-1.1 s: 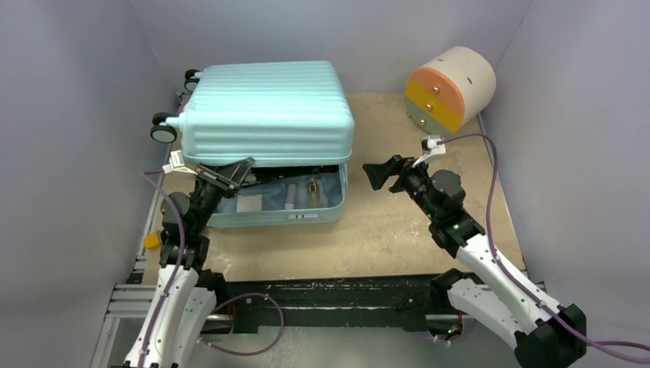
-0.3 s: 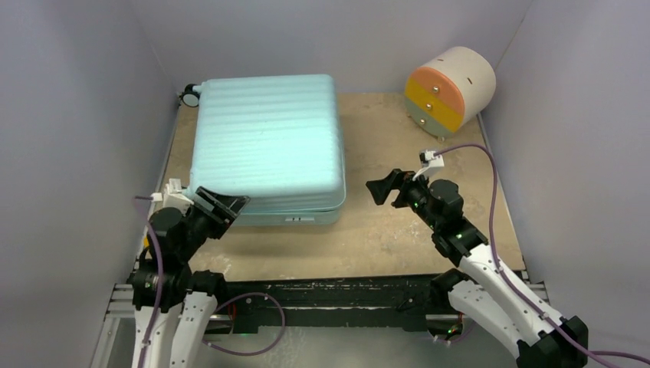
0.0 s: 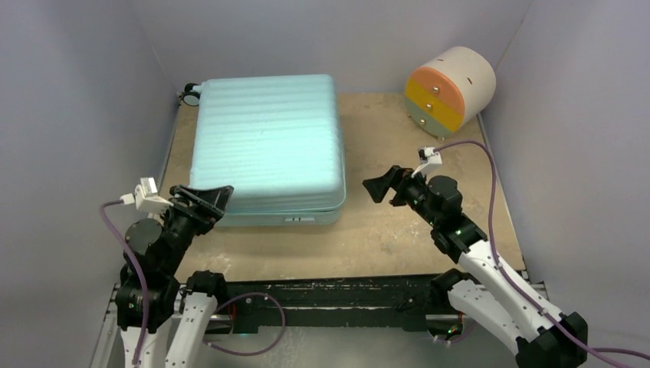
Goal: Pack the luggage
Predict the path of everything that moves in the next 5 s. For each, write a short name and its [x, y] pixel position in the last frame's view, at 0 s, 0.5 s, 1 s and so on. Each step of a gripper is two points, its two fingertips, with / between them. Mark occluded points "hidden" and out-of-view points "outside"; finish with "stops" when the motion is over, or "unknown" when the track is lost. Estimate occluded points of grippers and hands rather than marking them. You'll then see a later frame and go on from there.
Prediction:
light blue hard-shell suitcase: [266, 149] [268, 150] [270, 150] [271, 150] [273, 151] [275, 151] [277, 151] [278, 152] [280, 152] stops
robot's left gripper: [217, 198]/[230, 186] [207, 155]/[227, 143] [192, 148]/[216, 132] [183, 161]/[203, 141] [190, 164]/[208, 146] [192, 164]/[210, 148] [193, 165]/[210, 148] [190, 153]/[206, 137] stops
robot's right gripper: [365, 181]/[387, 180] [361, 181]/[383, 179] [347, 185]/[363, 185] [335, 159]/[351, 163] [322, 160]/[339, 166] [346, 181]/[360, 190] [344, 187]/[347, 194] [337, 191]/[337, 197] [333, 196]/[334, 200] [331, 197]/[331, 200] [327, 194]/[327, 197]

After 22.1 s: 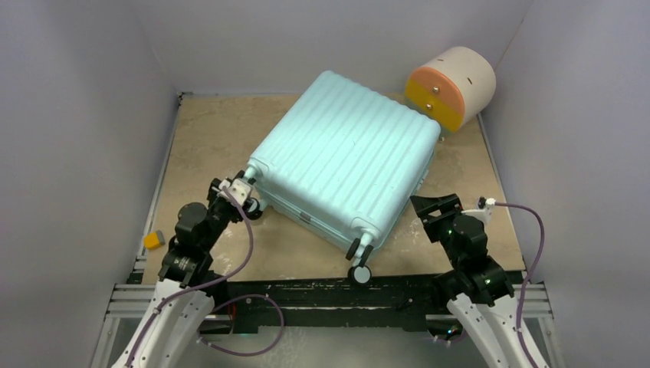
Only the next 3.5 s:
light blue hard-shell suitcase: [343, 164] [338, 162] [333, 160] [327, 157] [322, 155] [317, 153] [311, 151] [307, 149]
robot's left gripper: [232, 180]/[249, 189] [177, 136]/[210, 127] [197, 152]/[216, 134] [199, 172]/[215, 152] [191, 173]/[208, 153] [187, 171]/[206, 151] [183, 171]/[202, 151] [185, 181]/[203, 160]
robot's right gripper: [412, 197]/[421, 213] [409, 199]/[420, 215] [413, 202]/[421, 217] [406, 199]/[415, 209] [393, 180]/[403, 187] [381, 171]/[396, 180] [375, 228]/[391, 230] [355, 248]/[374, 245]

